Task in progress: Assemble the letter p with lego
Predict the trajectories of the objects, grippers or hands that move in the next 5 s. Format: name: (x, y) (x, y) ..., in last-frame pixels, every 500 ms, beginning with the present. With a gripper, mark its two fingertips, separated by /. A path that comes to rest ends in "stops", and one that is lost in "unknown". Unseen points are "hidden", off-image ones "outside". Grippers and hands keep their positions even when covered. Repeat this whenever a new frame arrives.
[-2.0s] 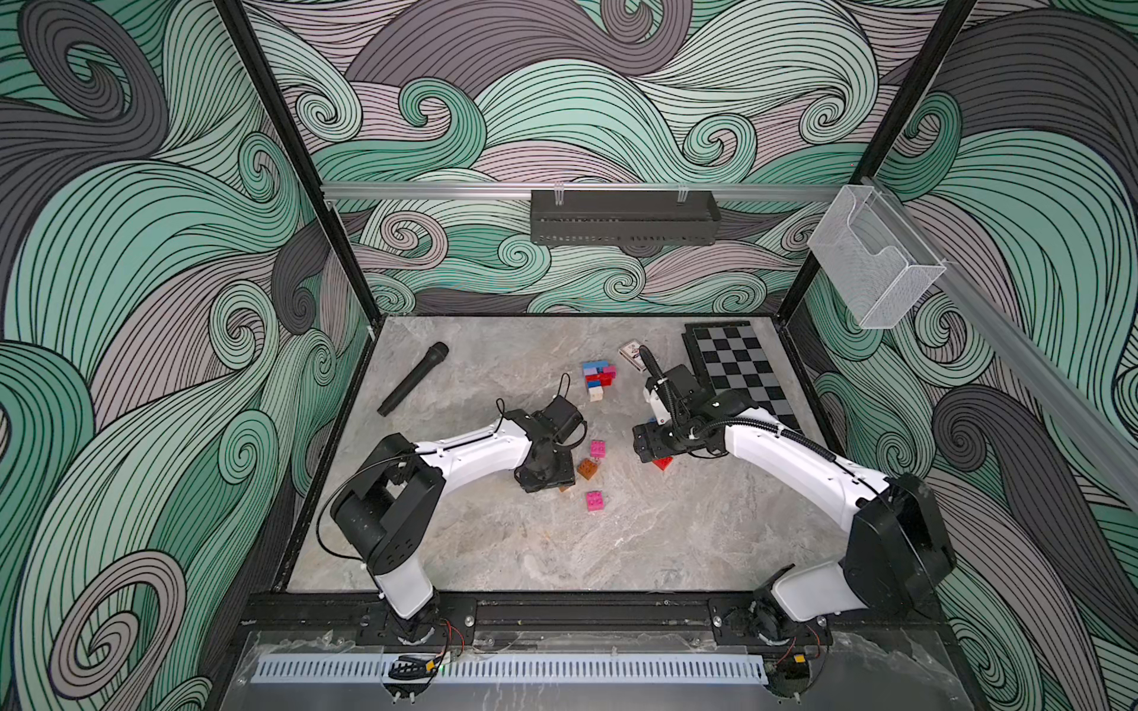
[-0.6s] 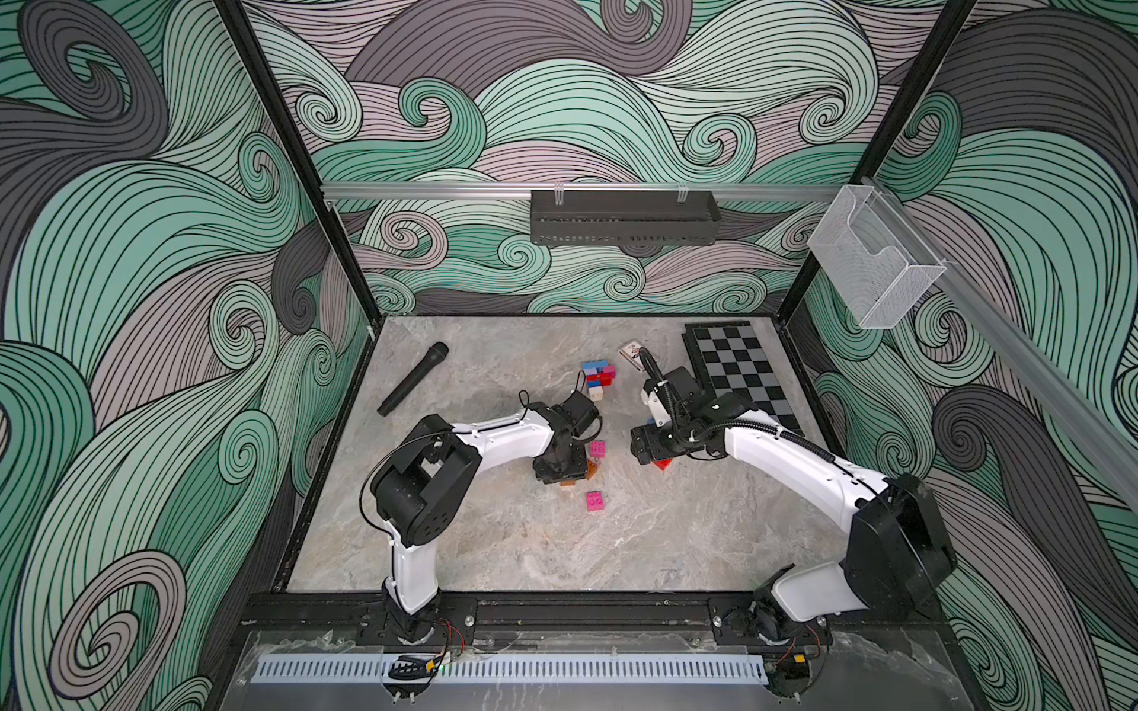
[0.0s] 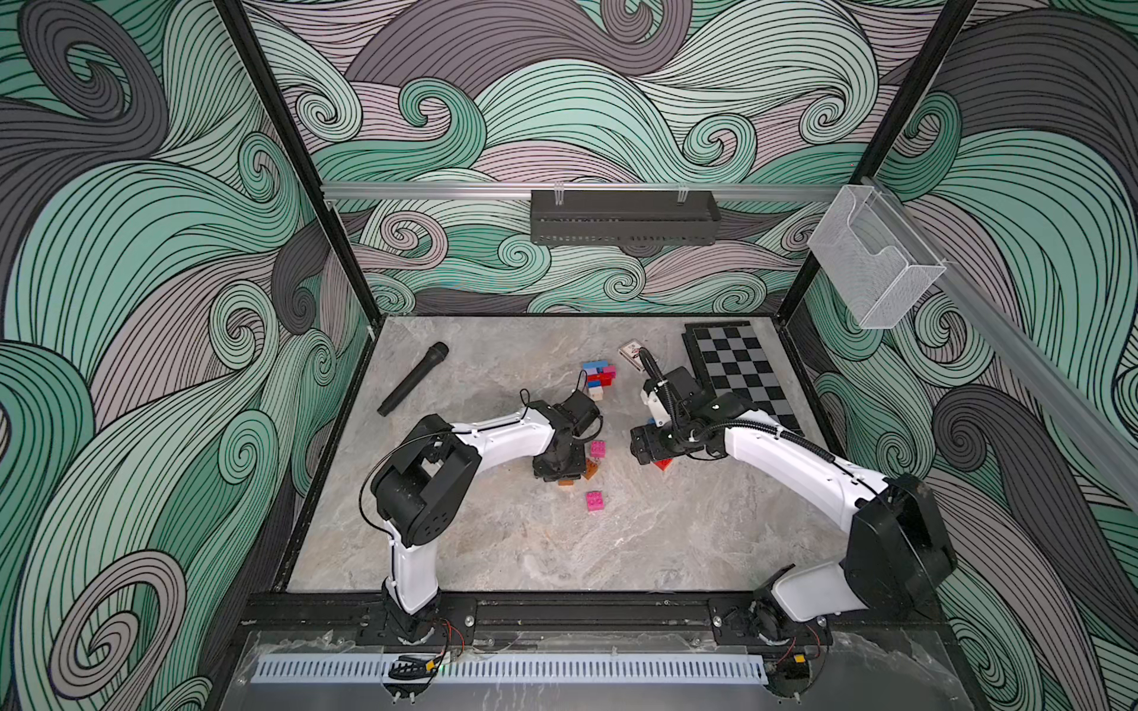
orange square lego brick: (565, 480) hidden (583, 464) stops
robot's left gripper: (559, 476)/(573, 475) (563, 459)/(577, 464) (581, 453)/(592, 462) (586, 457)/(598, 465) stops

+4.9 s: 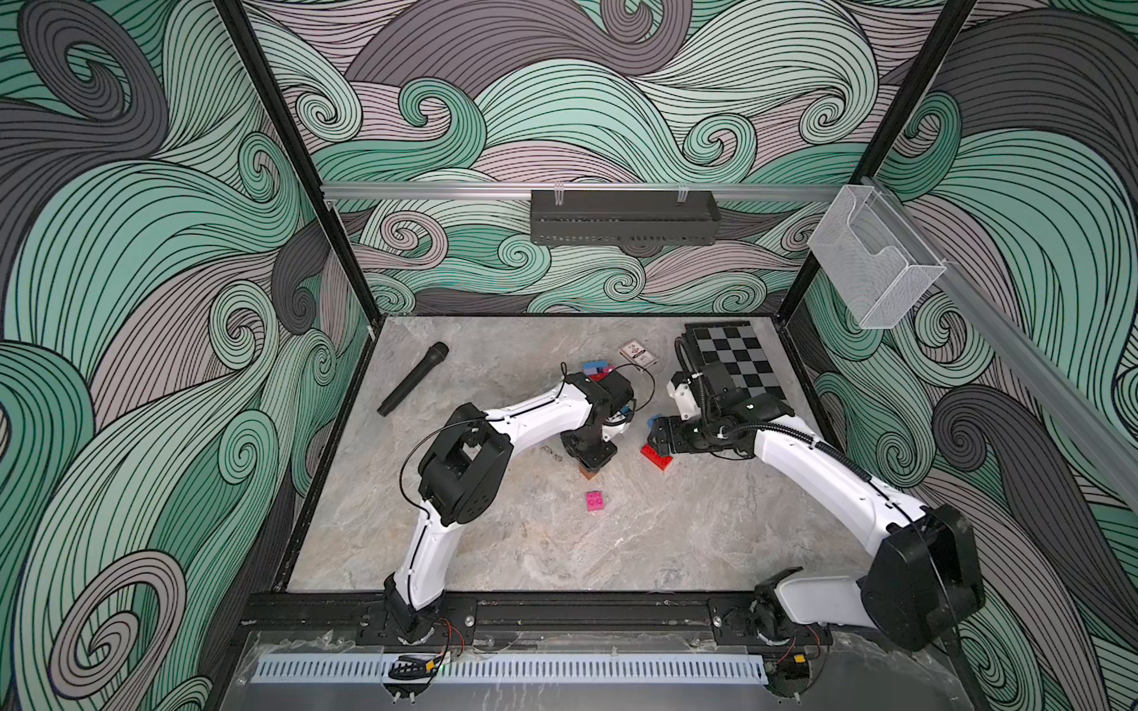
robot's left gripper: (587, 461)/(596, 470) (587, 460)/(597, 470) (587, 460)/(597, 469) (585, 461)/(596, 469) (582, 460)/(595, 470) (584, 437)/(601, 451) (544, 428)/(568, 434) (539, 425)/(561, 427) stops
robot's right gripper: (650, 441)/(685, 439) (650, 441)/(685, 439) (650, 441)/(685, 439) (649, 441)/(685, 439) (649, 443)/(685, 441) (649, 446)/(686, 442) (651, 457)/(679, 448) (645, 459)/(668, 449) (645, 455)/(663, 447) stops

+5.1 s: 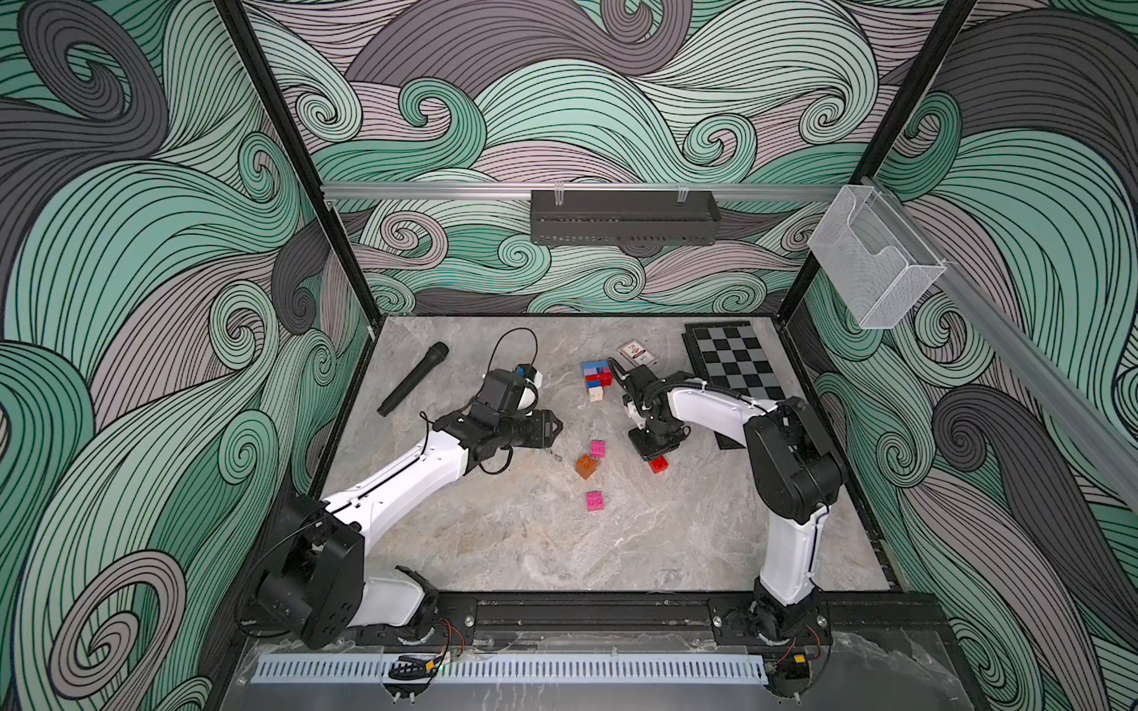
long red lego brick: (653, 459) (622, 462) (610, 465) (598, 469) stops
robot's left gripper: (541, 425)/(561, 426) (524, 437)/(543, 437) (509, 437)/(527, 435) stops
robot's right gripper: (646, 457)/(658, 452) (611, 461)/(621, 450) (583, 473)/(591, 462) stops

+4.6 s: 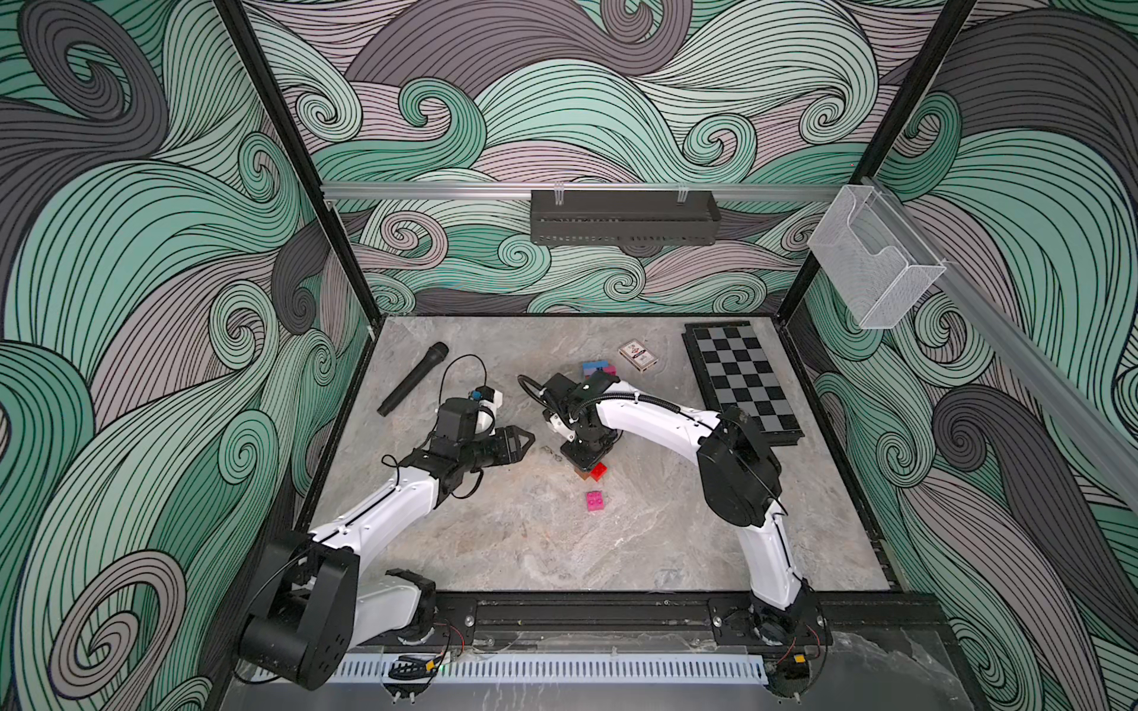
pink square lego brick: hidden hidden hidden hidden hidden (597, 448) (597, 448) (597, 448) (597, 448) (600, 449) (624, 444)
robot's right gripper: (584, 469)/(594, 459) (584, 470)/(594, 459) (589, 475)/(599, 465) (589, 476)/(599, 465) (587, 494)/(608, 470) (580, 475)/(604, 452) (592, 438)/(619, 425) (584, 446)/(609, 436) (586, 448)/(605, 440) (591, 448)/(604, 443) (617, 441)/(630, 436)

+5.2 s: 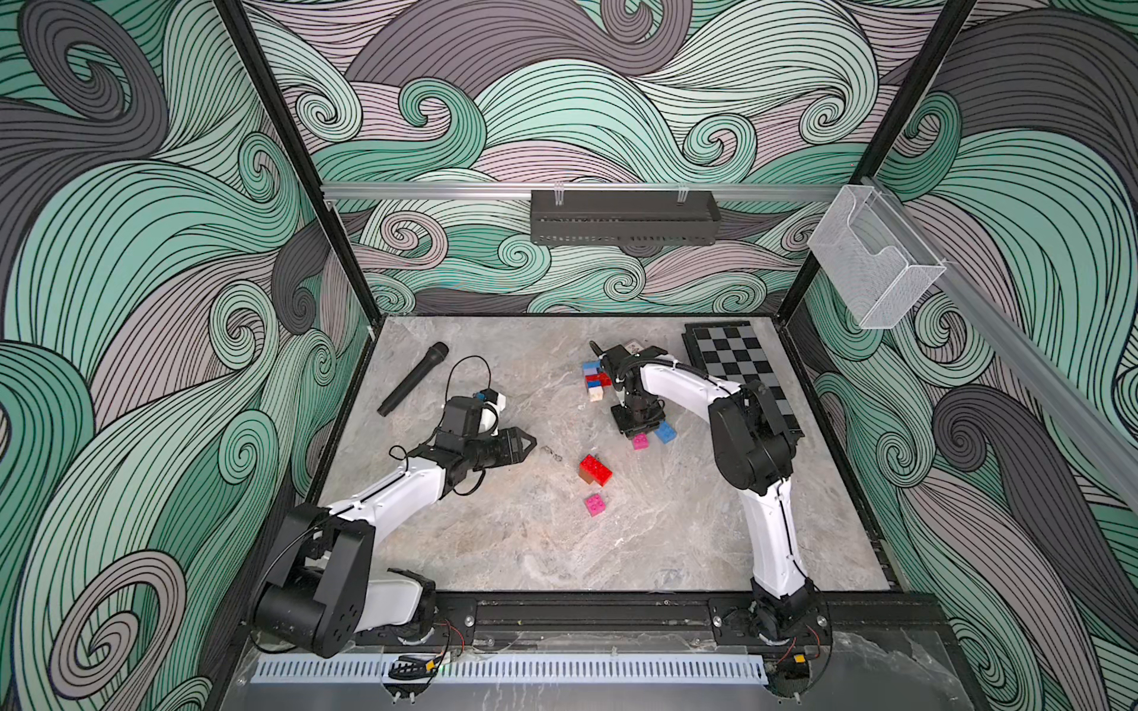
pink square lego brick: (640, 441) (638, 442) (638, 443) (638, 443) (637, 445) hidden (589, 460) stops
robot's right gripper: (631, 437)/(644, 433) (629, 441)/(650, 435) (630, 439)/(649, 434) (630, 442)/(646, 438) (631, 444)/(644, 440) (609, 446)/(620, 437) (586, 463)/(595, 452) stops

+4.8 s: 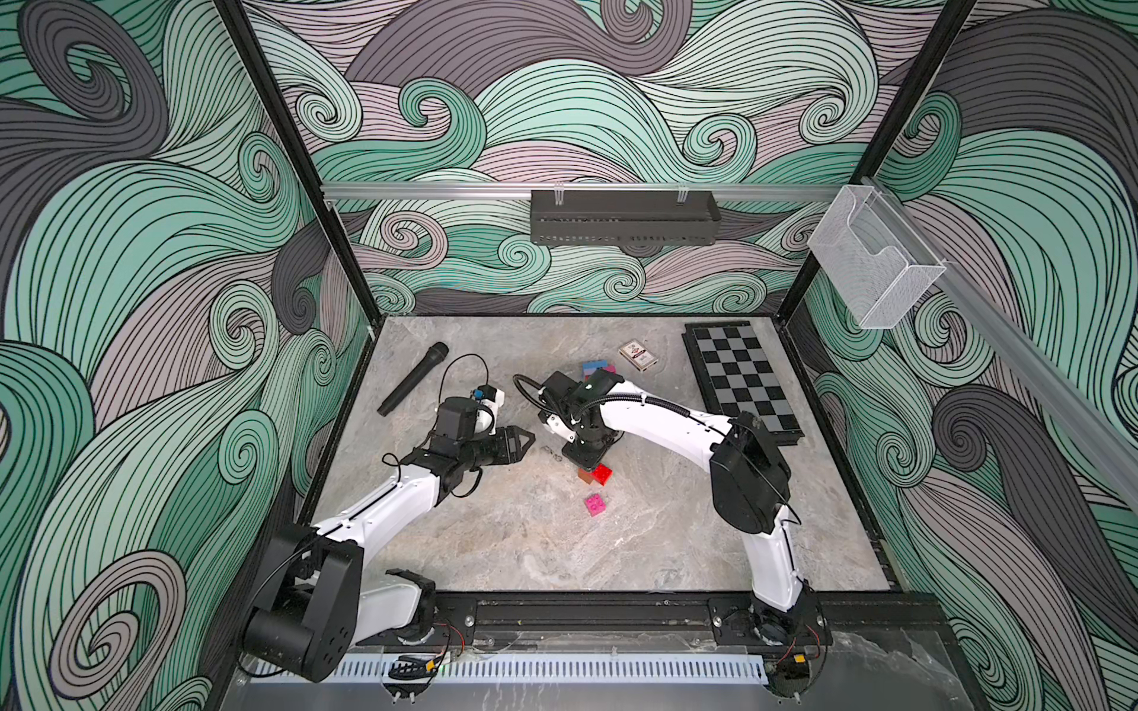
robot's right gripper: (586, 466)/(594, 455) (585, 471)/(597, 454) (587, 481)/(605, 455) (606, 475)/(626, 449) (612, 477)/(634, 452) (596, 509)/(620, 489) (587, 515)/(609, 499) stops

